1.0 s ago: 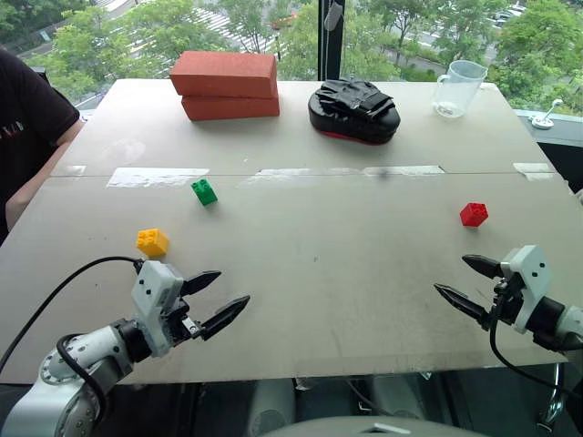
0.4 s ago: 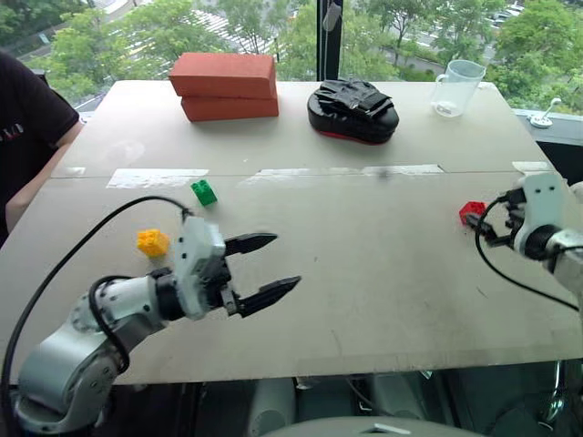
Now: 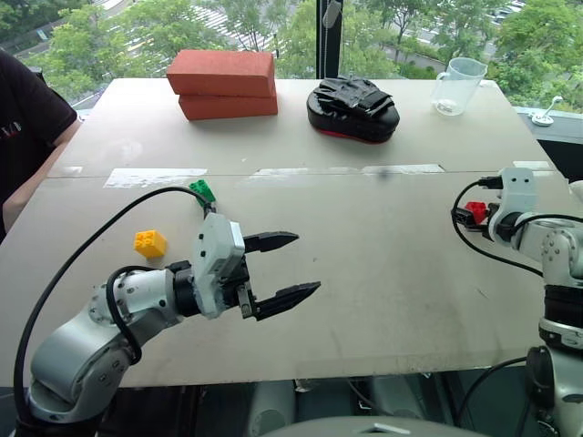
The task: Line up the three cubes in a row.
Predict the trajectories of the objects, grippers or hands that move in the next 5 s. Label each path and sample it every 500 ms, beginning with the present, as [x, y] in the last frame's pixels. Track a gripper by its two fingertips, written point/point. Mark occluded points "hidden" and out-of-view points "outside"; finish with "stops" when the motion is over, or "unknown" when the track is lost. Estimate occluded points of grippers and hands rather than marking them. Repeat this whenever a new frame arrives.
red toy cube: [474, 214] [473, 209] [392, 208] [377, 220] [370, 227] stops
left gripper: [299, 237]/[321, 283] [297, 242]/[319, 289] [281, 265]/[302, 312] [275, 267]/[297, 314] [268, 268]/[291, 315] [263, 271]/[286, 319] [238, 253]/[268, 287] [181, 211]/[221, 218] [160, 185]/[200, 180] [191, 185]/[220, 184] [210, 178]/[234, 174]
right gripper: [490, 205]/[455, 211] [487, 204]/[463, 211] [393, 198]/[385, 220] [377, 210]/[375, 232] [368, 216]/[369, 240] [365, 214]/[368, 244] [365, 208]/[366, 246] [366, 200]/[359, 245] [366, 196]/[353, 245] [374, 189]/[359, 238] [378, 191]/[361, 239]

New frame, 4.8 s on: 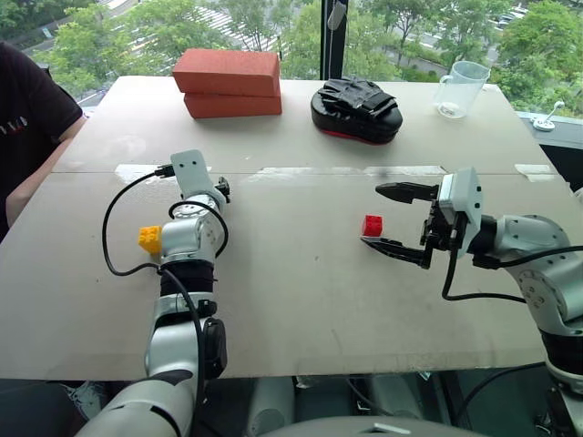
green toy cube: hidden [231, 176] [273, 199] [307, 219] [313, 225] [319, 229] stops
yellow toy cube: [151, 242] [151, 242] [151, 242] [151, 242] [151, 242] [151, 242] [151, 242] [151, 242] [155, 238] [236, 220] [259, 229]
left gripper: [201, 181]/[222, 178] [224, 173]/[251, 168] [278, 196]/[291, 202] [322, 217]/[324, 232] [327, 215]/[329, 238] [331, 209]/[332, 242] [201, 179]/[234, 190] [115, 221]/[163, 215] [141, 235]/[172, 229] [244, 213]/[253, 226] [266, 218]/[271, 238]
right gripper: [375, 188]/[360, 238] [381, 194]/[363, 241] [405, 219]/[386, 264] [425, 240]/[404, 283] [430, 243]/[408, 285] [435, 243]/[412, 286] [409, 224]/[390, 270] [386, 217]/[373, 266] [386, 224]/[377, 274] [399, 228]/[383, 279] [406, 234]/[386, 285]

